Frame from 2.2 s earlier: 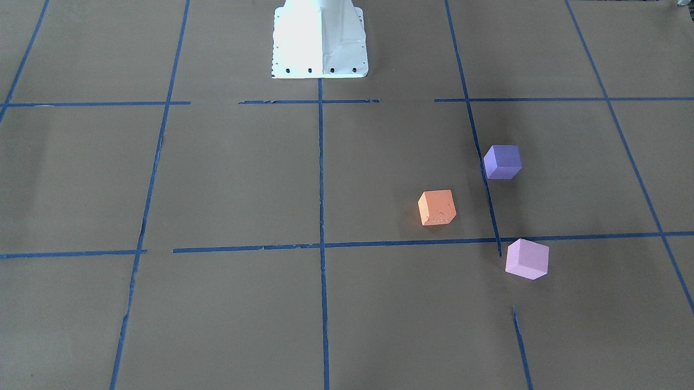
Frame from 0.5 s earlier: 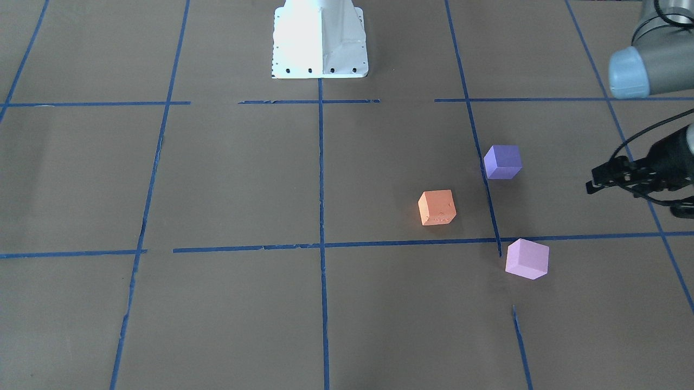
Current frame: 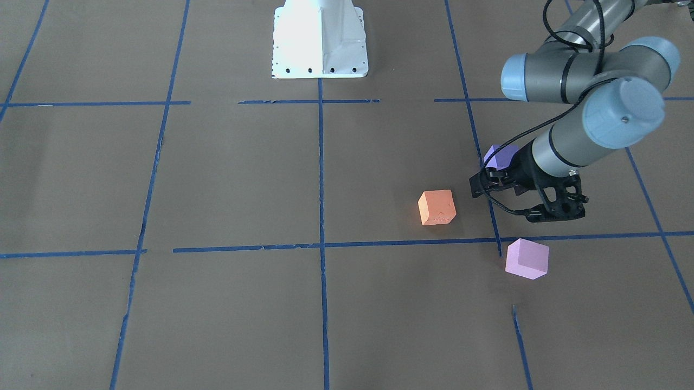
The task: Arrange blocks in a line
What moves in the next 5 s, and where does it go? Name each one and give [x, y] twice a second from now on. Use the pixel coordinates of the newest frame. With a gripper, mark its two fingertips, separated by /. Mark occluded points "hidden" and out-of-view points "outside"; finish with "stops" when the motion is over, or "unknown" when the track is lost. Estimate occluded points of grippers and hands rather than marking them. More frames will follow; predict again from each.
orange cube: [437, 207] [437, 207] [437, 207] [437, 207] [438, 209] [444, 209] [454, 205] [473, 203] [514, 204] [550, 205] [536, 207]
robot's left gripper: [514, 192]/[475, 193] [481, 194]/[444, 199] [474, 198]/[437, 204] [463, 203]/[428, 210] [458, 204]/[423, 211] [455, 204]/[421, 210] [456, 206]/[434, 210] [504, 183]/[480, 185] [571, 173]/[546, 173] [559, 202]/[537, 203] [530, 212]/[509, 213]

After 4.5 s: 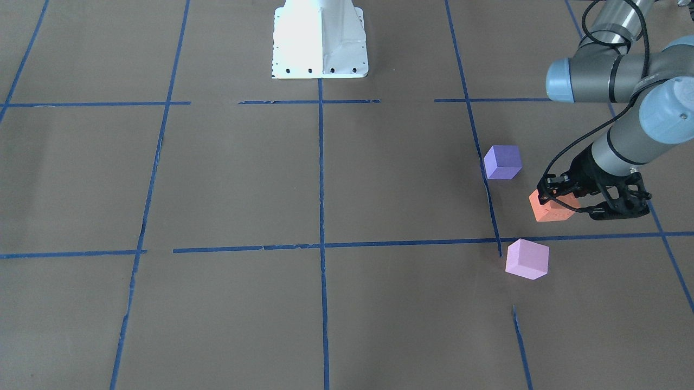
orange cube: [552, 205] [537, 207] [522, 210] stops
robot's left gripper: [563, 199]/[540, 200] [533, 212]/[511, 214] [520, 209]/[499, 210] [522, 208]/[502, 208] [526, 206]/[504, 207] [533, 205]/[499, 206] [557, 205]/[519, 206] [644, 195]/[598, 192] outside outside outside

